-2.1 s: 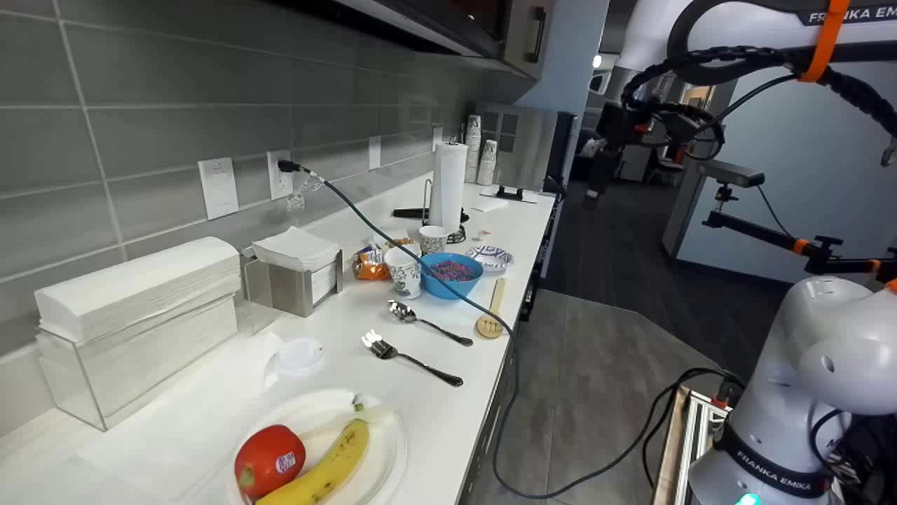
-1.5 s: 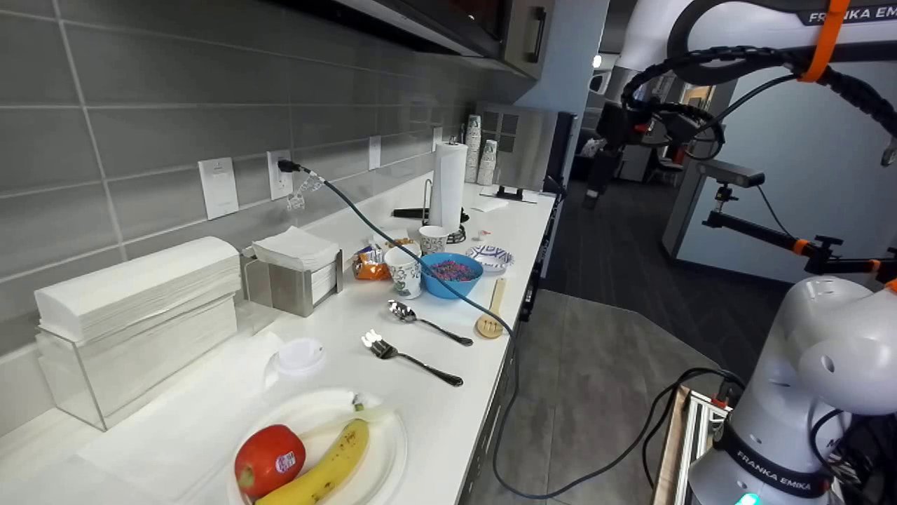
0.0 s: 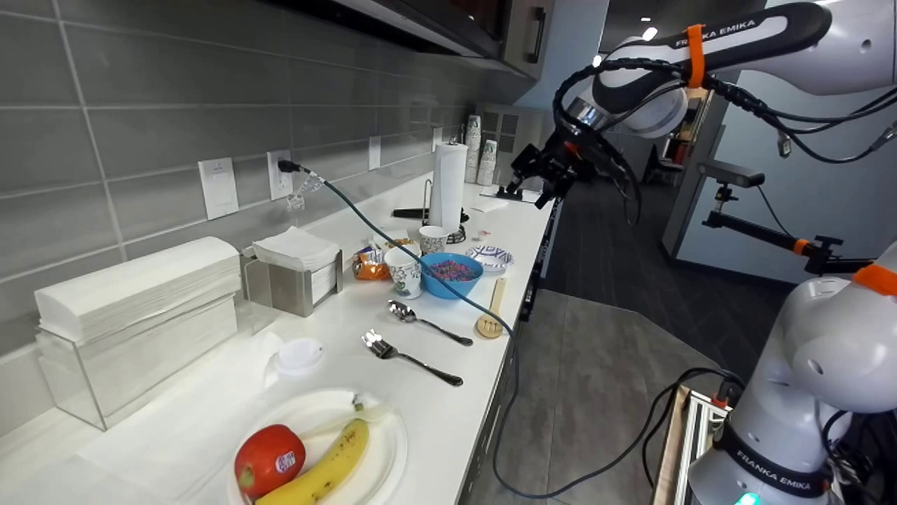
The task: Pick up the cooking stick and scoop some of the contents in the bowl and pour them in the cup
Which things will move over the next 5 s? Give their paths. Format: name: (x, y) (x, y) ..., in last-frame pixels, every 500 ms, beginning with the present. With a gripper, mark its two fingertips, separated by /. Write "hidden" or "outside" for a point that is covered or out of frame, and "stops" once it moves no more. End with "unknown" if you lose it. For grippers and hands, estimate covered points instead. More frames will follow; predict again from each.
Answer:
gripper: (536, 207)/(510, 195) (523, 212)/(496, 198) (529, 223)/(500, 209) (523, 251)/(492, 237) (510, 278)/(477, 267) (510, 294)/(477, 284) (511, 293)/(478, 283) (510, 283)/(477, 274) (516, 291)/(482, 281) (525, 293)/(491, 284) (524, 295)/(490, 287)

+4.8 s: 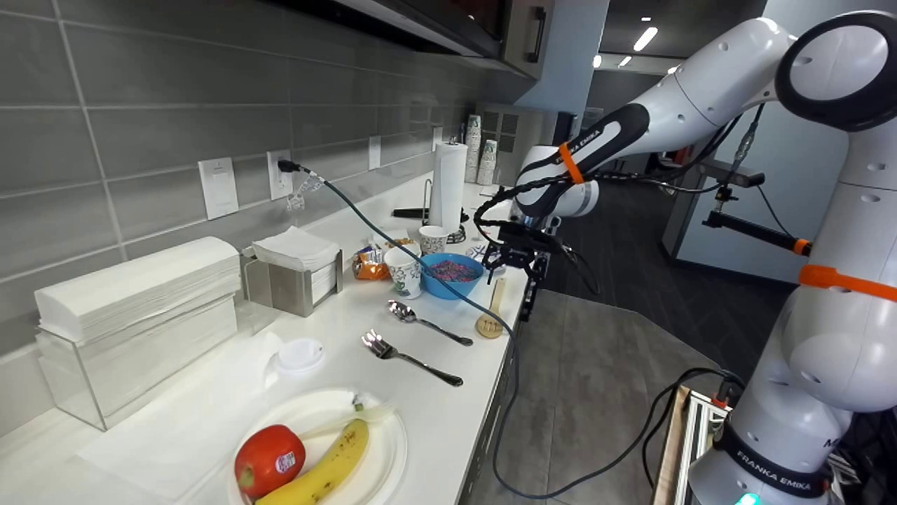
wooden slotted spoon: (493, 310) (493, 310) (493, 310) (494, 310) (498, 310) (509, 301) (521, 292) (533, 279) (536, 238) (521, 215) (494, 223)
gripper: (524, 293)/(491, 284) (516, 300)/(494, 295) (510, 303)/(490, 298) (510, 305)/(488, 300) (505, 304)/(495, 302) (504, 305)/(495, 303) (516, 290)/(507, 288) (547, 263)/(538, 261) (554, 222)/(546, 219) (540, 189)/(532, 185) (513, 201)/(506, 196)

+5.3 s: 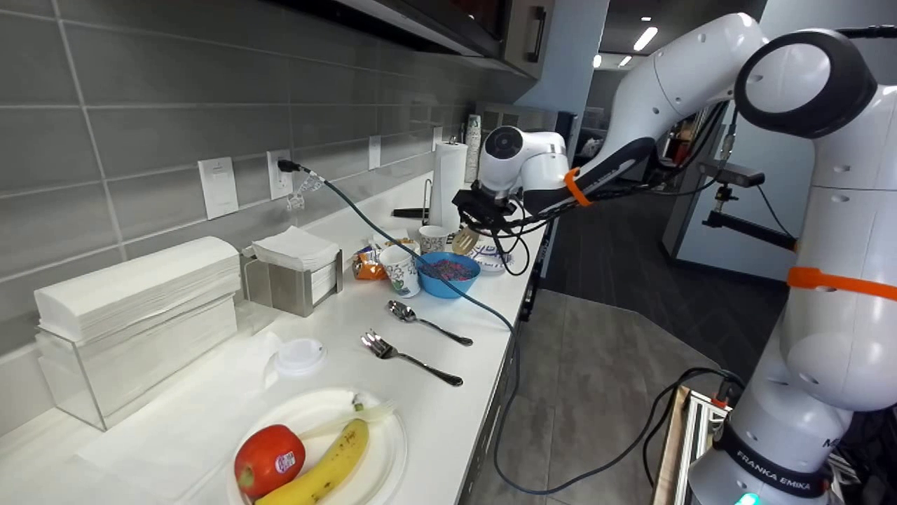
wooden slotted spoon: (476, 233) (461, 243) (456, 248) (458, 251) (462, 252) (469, 253) (478, 254) (482, 255) (481, 254) (478, 251) (475, 249)
gripper: (494, 212)/(487, 207) (475, 223)/(468, 219) (468, 230)/(461, 226) (468, 235)/(461, 231) (473, 241)/(466, 236) (478, 248)/(472, 242) (490, 251)/(484, 245) stops

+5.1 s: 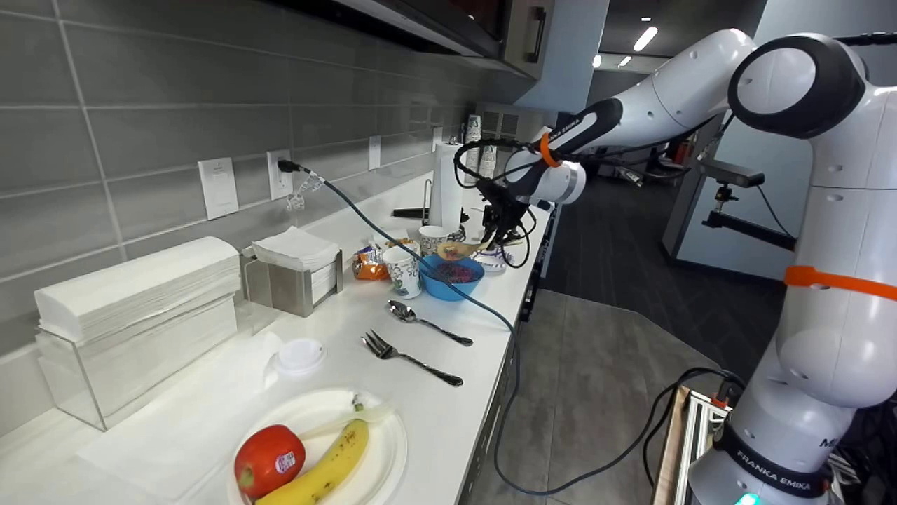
wooden slotted spoon: (475, 248) (481, 238) (489, 216) stops
gripper: (489, 250)/(485, 244) (494, 243)/(489, 238) (505, 222)/(501, 217) (507, 213)/(502, 208) stops

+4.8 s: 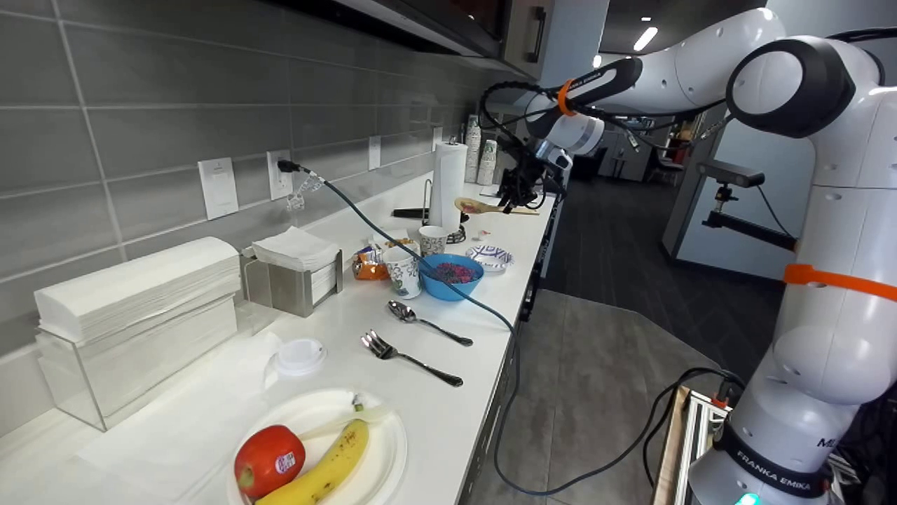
wooden slotted spoon: (489, 208) (479, 215) (467, 219) (464, 213) (461, 208) (464, 201) (464, 194) (467, 196) (465, 198) stops
gripper: (506, 213)/(502, 208) (496, 218)/(491, 213) (483, 220)/(479, 215) (482, 219)/(479, 214) (478, 210)/(475, 204) (481, 202)/(479, 197) stops

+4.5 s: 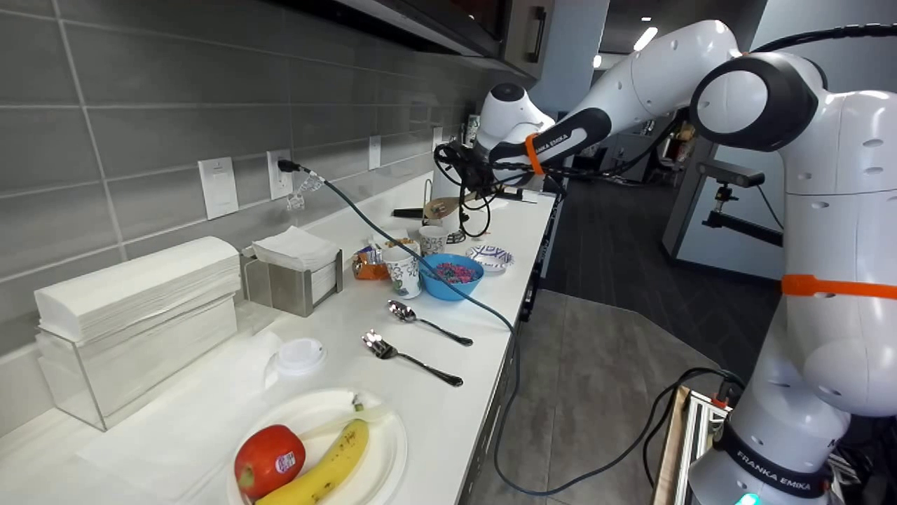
wooden slotted spoon: (461, 201) (460, 197) (459, 194) (461, 192) (465, 191) (461, 176) (466, 190) (473, 207) (481, 224) (485, 234) (484, 244)
gripper: (479, 198)/(475, 192) (482, 196)/(478, 190) (478, 190)/(474, 183) (481, 183)/(476, 177) (485, 181)/(480, 175) (478, 164)/(473, 157) (480, 173)/(474, 166) (495, 198)/(489, 192) (498, 213)/(491, 208) (500, 224)/(493, 220) (499, 233)/(492, 229)

